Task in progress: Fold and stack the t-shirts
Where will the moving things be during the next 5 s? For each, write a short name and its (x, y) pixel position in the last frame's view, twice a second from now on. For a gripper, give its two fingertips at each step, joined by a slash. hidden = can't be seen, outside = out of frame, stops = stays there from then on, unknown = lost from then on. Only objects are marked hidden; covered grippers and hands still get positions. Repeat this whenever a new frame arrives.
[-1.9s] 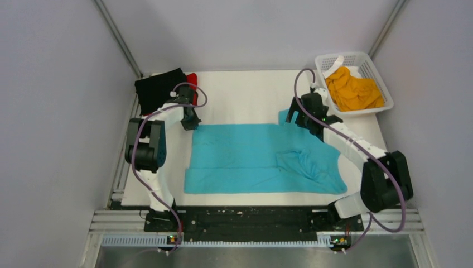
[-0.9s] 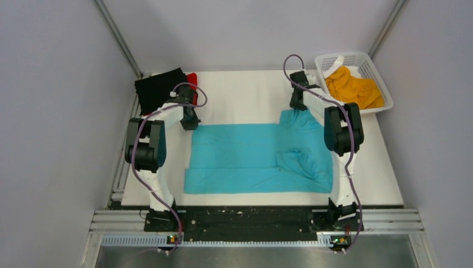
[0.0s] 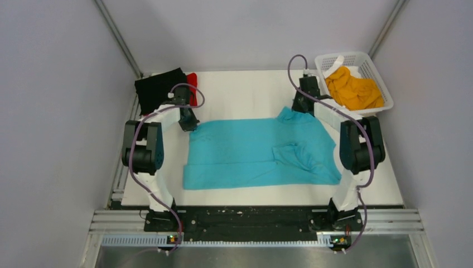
turquoise t-shirt: (264, 152) (260, 157) (262, 163) (262, 164) (262, 164) (262, 164) (262, 164) (261, 164) (259, 159) (256, 136) (256, 125)
robot's left gripper: (194, 129)/(194, 129) (191, 138)/(191, 138) (190, 147)/(190, 147) (187, 154)/(188, 153) (172, 152)/(187, 138) (200, 157)/(218, 147) (200, 158)/(218, 148) (201, 157)/(218, 148) (206, 159)/(223, 149) (238, 165)/(255, 156) (247, 165)/(265, 157)
robot's right gripper: (294, 108)/(294, 108) (297, 125)/(298, 125) (305, 137)/(305, 137) (312, 145)/(312, 145) (312, 152)/(328, 158) (288, 150)/(305, 157) (275, 167)/(292, 170) (280, 171)/(299, 173) (281, 145)/(298, 154) (247, 89)/(260, 93) (252, 86)/(265, 84)

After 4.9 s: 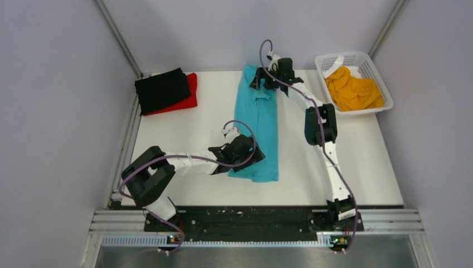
turquoise t-shirt: (256, 125) (256, 125) (256, 125) (256, 125) (257, 125) (258, 128) (258, 140) (259, 125) (259, 119) stops
robot's left gripper: (247, 165)/(264, 156) (243, 163)/(263, 160) (213, 175)/(232, 170) (229, 173)/(235, 171) (233, 172)/(233, 172) (235, 180)/(235, 180) (233, 189)/(233, 189) (234, 146)/(234, 146) (238, 124)/(238, 124) (240, 121)/(240, 121) (229, 121)/(246, 116)
robot's right gripper: (250, 87)/(263, 85) (263, 81)/(280, 78) (274, 149)/(291, 150) (268, 171)/(283, 171) (271, 179)/(281, 180) (274, 187)/(274, 187) (276, 197)/(276, 197) (274, 158)/(274, 158) (275, 132)/(275, 132) (278, 128)/(279, 128) (270, 119)/(284, 123)

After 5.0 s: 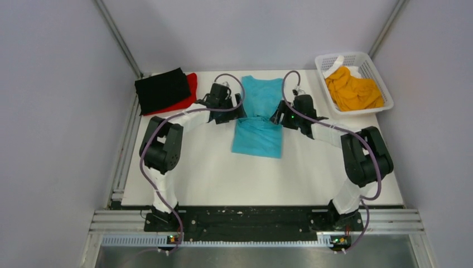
turquoise t-shirt: (259, 117) (259, 117) (259, 117) (259, 117) (260, 139) (261, 154) (261, 139) (261, 132) stops
robot's left gripper: (229, 121)/(246, 116) (222, 149)/(238, 143) (234, 150)/(239, 147) (237, 150)/(237, 150) (234, 169)/(234, 169) (232, 193)/(232, 193) (234, 148)/(234, 148) (235, 118)/(235, 118) (237, 109)/(237, 109) (232, 103)/(243, 100) (225, 111)/(243, 108)
robot's right gripper: (271, 119)/(283, 122) (275, 143)/(290, 147) (276, 153)/(287, 157) (275, 153)/(279, 154) (274, 177)/(274, 177) (280, 198)/(280, 198) (282, 157)/(283, 157) (284, 128)/(284, 128) (284, 123)/(284, 123) (284, 113)/(289, 115) (287, 115)/(301, 121)

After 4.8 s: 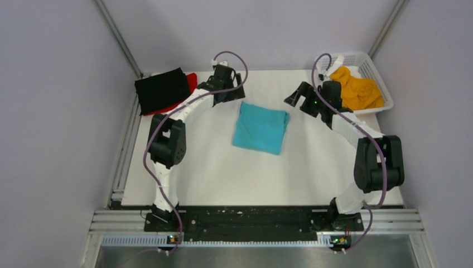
turquoise t-shirt: (261, 129) (261, 129) (262, 130) (246, 125) (204, 101) (185, 79) (176, 66) (171, 74) (167, 85) stops
robot's left gripper: (224, 100)/(243, 95) (231, 119)/(247, 117) (245, 123)/(250, 123) (234, 117)/(234, 117) (186, 86)/(187, 86) (178, 62)/(178, 62) (168, 49)/(168, 49) (156, 63)/(156, 63) (146, 77)/(146, 77) (136, 81)/(152, 81) (161, 69)/(181, 67)
robot's right gripper: (285, 101)/(300, 108) (289, 127)/(304, 132) (295, 126)/(311, 131) (300, 126)/(318, 132) (303, 128)/(322, 134) (304, 130)/(322, 136) (304, 130)/(323, 137) stops

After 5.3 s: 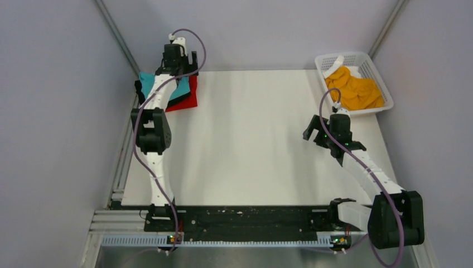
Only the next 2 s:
robot's left gripper: (177, 71)/(195, 70) (191, 89)/(207, 84) (195, 91)/(207, 81) (190, 80)/(205, 71) (196, 152)/(214, 147)
robot's right gripper: (305, 133)/(324, 140) (305, 134)/(324, 141) (304, 134)/(324, 141) (306, 132)/(325, 139) (312, 139)/(331, 146)

